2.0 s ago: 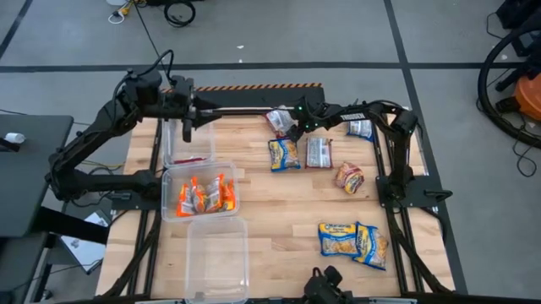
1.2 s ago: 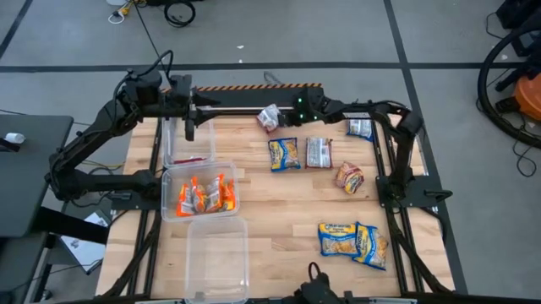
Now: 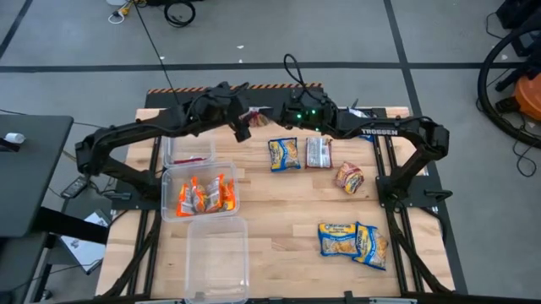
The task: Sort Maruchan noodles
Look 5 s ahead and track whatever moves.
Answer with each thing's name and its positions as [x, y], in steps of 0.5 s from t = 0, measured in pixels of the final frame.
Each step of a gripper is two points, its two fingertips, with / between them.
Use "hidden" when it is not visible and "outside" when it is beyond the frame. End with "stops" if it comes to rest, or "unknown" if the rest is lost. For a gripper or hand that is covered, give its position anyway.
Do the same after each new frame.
red ramen packet: [256, 117] [257, 117] [255, 117] [226, 124] [188, 138] [190, 147] [191, 152] stops
robot's left gripper: [250, 99]/[256, 114] [254, 109]/[257, 118] [255, 114]/[255, 114] [215, 120]/[215, 121] [186, 136]/[186, 137] [197, 150]/[197, 150] [193, 149]/[193, 152] [198, 140]/[198, 144] [218, 127]/[219, 131] [227, 136]/[226, 141] [230, 139]/[230, 144]
robot's right gripper: [260, 111]/[260, 111] [258, 110]/[258, 110] [255, 108]/[258, 110] [272, 99]/[273, 97] [273, 125]/[275, 120] [272, 129]/[274, 124] [272, 125]/[275, 120] [277, 130]/[282, 123] [310, 168]/[311, 157] [327, 173]/[332, 165] [325, 167]/[328, 163]

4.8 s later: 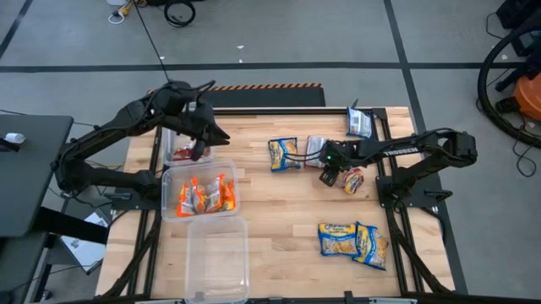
red ramen packet: [319, 152] [312, 150] [301, 156] [303, 168] [302, 170] [303, 174] [296, 173] [247, 143] [203, 122] [193, 133] [193, 139]
robot's left gripper: [230, 138]/[229, 143] [232, 135]/[232, 140] [258, 124]/[257, 130] [285, 147]/[281, 161] [293, 155]/[290, 168] [293, 165]/[291, 171] [290, 162]/[290, 163] [246, 135]/[246, 135] [193, 112]/[193, 112] [180, 130]/[180, 130] [188, 129]/[188, 129]
robot's right gripper: [325, 169]/[330, 163] [318, 164]/[318, 164] [302, 152]/[303, 152] [302, 166]/[302, 166] [301, 168]/[301, 168] [299, 169]/[299, 169] [298, 171]/[300, 169] [302, 138]/[305, 132] [297, 135]/[301, 130] [294, 137]/[297, 131] [293, 136]/[296, 130]

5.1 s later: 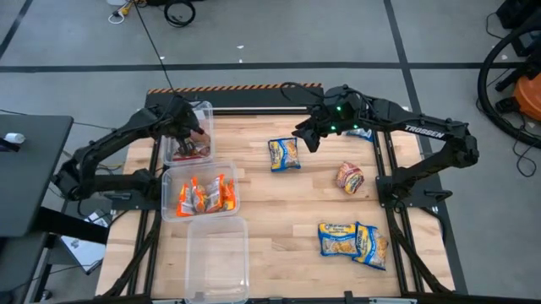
red and yellow ramen packet: [349, 177] [349, 177] [349, 177] [344, 177] [321, 171] [311, 169] [309, 168] [306, 169] [301, 171] [295, 172] [290, 173]
robot's left gripper: [188, 131]/[188, 131] [185, 132]/[186, 134] [183, 124]/[186, 130] [214, 123]/[214, 129] [220, 140]/[219, 146] [225, 142]/[223, 148] [226, 149]/[224, 155] [231, 144]/[230, 150] [234, 141]/[232, 147] stops
robot's right gripper: [292, 135]/[296, 129] [296, 135]/[300, 129] [317, 142]/[323, 136] [345, 177]/[359, 173] [325, 182]/[338, 181] [310, 171]/[322, 167] [314, 171]/[324, 175] [315, 159]/[321, 165] [309, 164]/[314, 169] [302, 169]/[309, 174] [300, 171]/[307, 178]

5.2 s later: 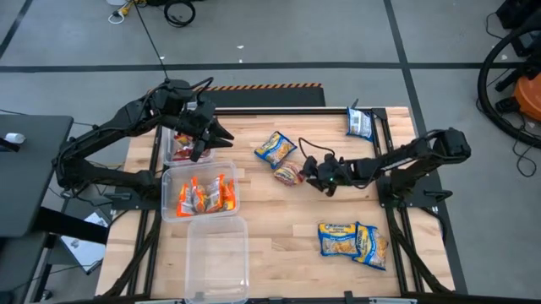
red and yellow ramen packet: [288, 174] [282, 168] [275, 160] [270, 153] [270, 143] [273, 131] [273, 131] [273, 128] [273, 128] [264, 122] [237, 117]
blue and yellow ramen packet: [275, 149] [271, 145] [267, 139] stops
robot's left gripper: [234, 139]/[233, 145] [233, 136]/[232, 143] [233, 134]/[231, 141] [232, 131]/[230, 137] [232, 116]/[232, 124] [257, 122]/[252, 132] [268, 128]/[261, 137] [268, 123]/[261, 132] [275, 126]/[268, 134] [274, 129]/[270, 133] [208, 110]/[206, 118]
robot's right gripper: [300, 172]/[307, 180] [288, 165]/[292, 174] [282, 158]/[287, 165] [283, 156]/[284, 157] [279, 135]/[279, 136] [283, 129]/[283, 131] [282, 129]/[282, 131] [283, 124]/[283, 126] [281, 128]/[281, 130] [284, 118]/[284, 124] [291, 107]/[290, 112]

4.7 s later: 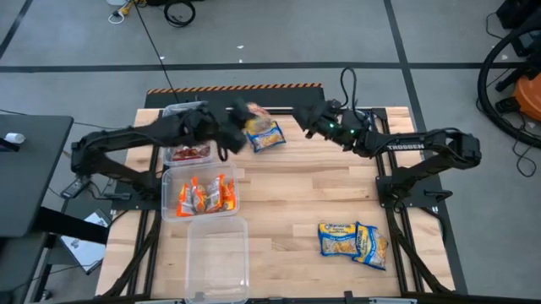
red and yellow ramen packet: [256, 117] [220, 117] [191, 117] [188, 125] stops
robot's left gripper: [259, 116]/[255, 122] [189, 115]/[189, 123] [189, 115]/[189, 123] [188, 121]/[188, 128] [185, 112]/[188, 125] [203, 110]/[209, 120] [206, 146]/[209, 155] [205, 151]/[207, 162] [202, 152]/[202, 165] [205, 150]/[205, 163] [209, 145]/[208, 159]
robot's right gripper: [292, 105]/[291, 111] [288, 112]/[290, 116] [285, 122]/[287, 125] [284, 125]/[287, 128] [282, 133]/[285, 132] [281, 128]/[290, 126] [271, 129]/[278, 133] [270, 137]/[276, 141] [272, 139]/[277, 145] [274, 144]/[277, 148] [279, 145]/[279, 145]

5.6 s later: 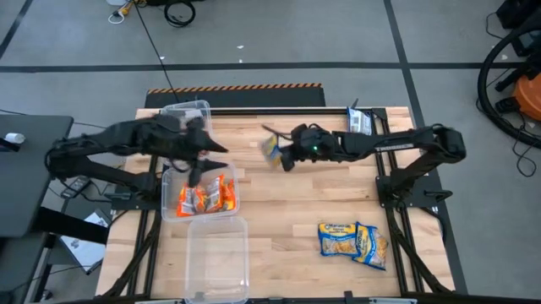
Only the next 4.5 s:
blue and yellow ramen packet: [271, 150] [276, 179] [279, 184] [283, 187] [264, 202] [240, 220] [220, 234] [221, 236] stops
robot's left gripper: [227, 151]/[226, 165] [266, 158]/[267, 174] [284, 171]/[283, 186] [286, 178]/[286, 182] [283, 180]/[283, 181] [233, 203]/[232, 204] [213, 235]/[213, 236] [222, 242]/[222, 243] stops
robot's right gripper: [279, 149]/[279, 149] [284, 178]/[284, 178] [288, 178]/[288, 178] [288, 180]/[288, 179] [286, 168]/[289, 157] [297, 155]/[301, 144] [282, 195]/[285, 185] [286, 259]/[287, 246] [293, 282]/[293, 269] [287, 277]/[288, 265]

